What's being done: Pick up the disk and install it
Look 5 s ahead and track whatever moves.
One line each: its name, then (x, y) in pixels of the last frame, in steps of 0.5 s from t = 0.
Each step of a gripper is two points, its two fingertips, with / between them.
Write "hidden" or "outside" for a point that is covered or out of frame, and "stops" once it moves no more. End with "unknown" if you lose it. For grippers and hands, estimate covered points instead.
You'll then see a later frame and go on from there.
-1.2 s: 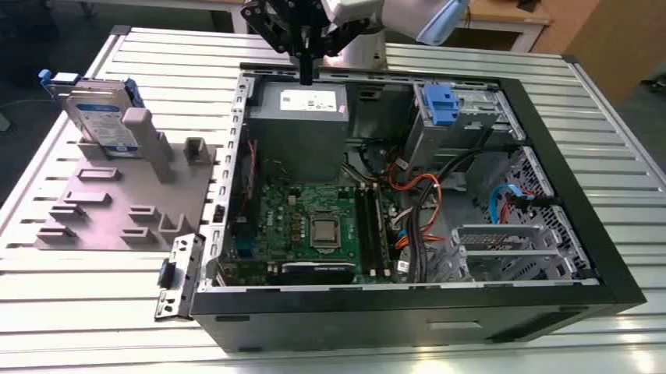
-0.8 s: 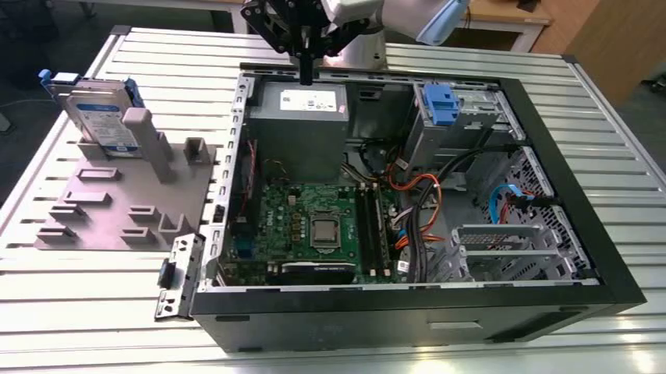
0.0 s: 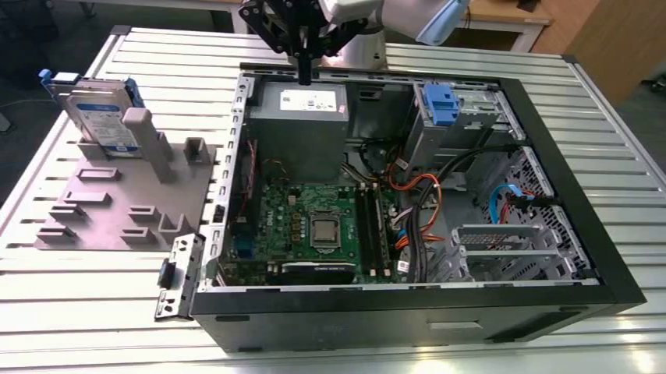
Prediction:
gripper: (308, 82)/(308, 82) (308, 82)/(307, 82) (306, 82)/(306, 82) (305, 82)/(305, 82) (305, 82)/(304, 82) (304, 82)/(303, 82) (303, 82)/(302, 82) (299, 82)/(299, 82) (297, 82)/(297, 82) (294, 83)/(294, 82) (292, 82)/(291, 82)

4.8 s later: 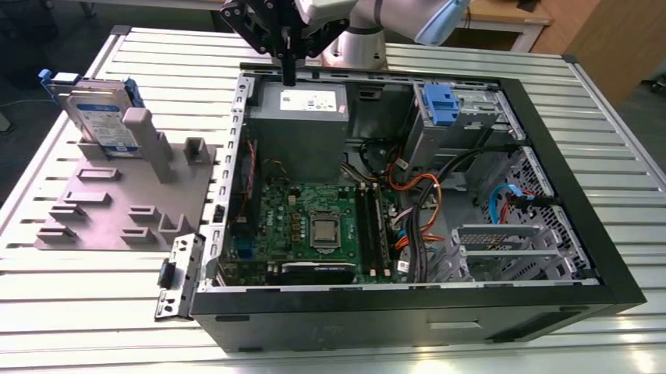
gripper: (293, 82)/(292, 82) (290, 82)/(290, 82) (290, 82)/(289, 82) (288, 83)/(288, 83) (287, 83)/(286, 83) (284, 84)/(283, 84) (283, 84)/(283, 84) stops

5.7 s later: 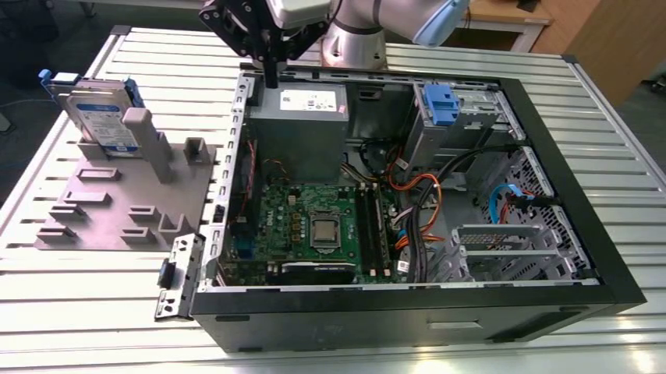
gripper: (276, 85)/(276, 85) (275, 85)/(274, 85) (274, 85)/(273, 85) (273, 85)/(273, 85) (272, 85)/(271, 85) (271, 86)/(270, 85) (270, 86)/(269, 86) (269, 86)/(268, 86) (267, 86)/(267, 86) (264, 85)/(264, 85) (261, 84)/(260, 84)

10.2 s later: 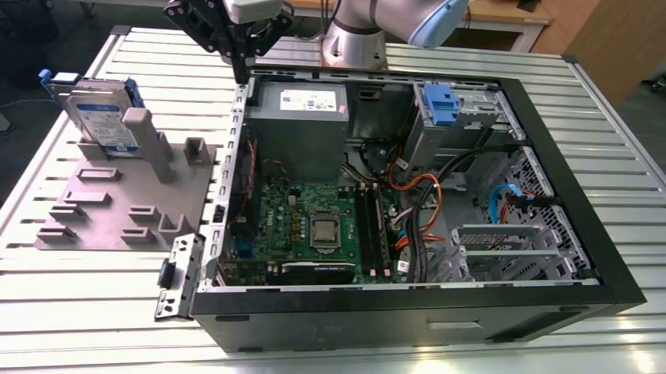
gripper: (247, 81)/(247, 81) (247, 81)/(246, 81) (244, 81)/(244, 81) (243, 81)/(243, 81) (241, 80)/(240, 80) (239, 79)/(239, 79) (236, 78)/(236, 78) (236, 78)/(235, 78) stops

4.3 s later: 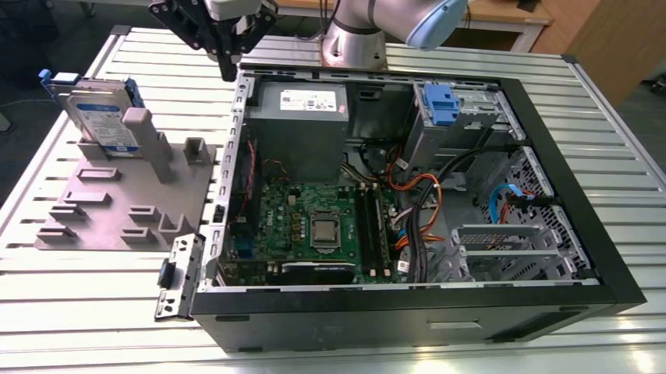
gripper: (234, 78)/(234, 78) (232, 78)/(231, 78) (229, 78)/(229, 78) (227, 78)/(226, 78) (224, 78)/(224, 78) (224, 78)/(223, 78) (223, 78)/(222, 78) (221, 78)/(220, 78) (218, 78)/(218, 78) stops

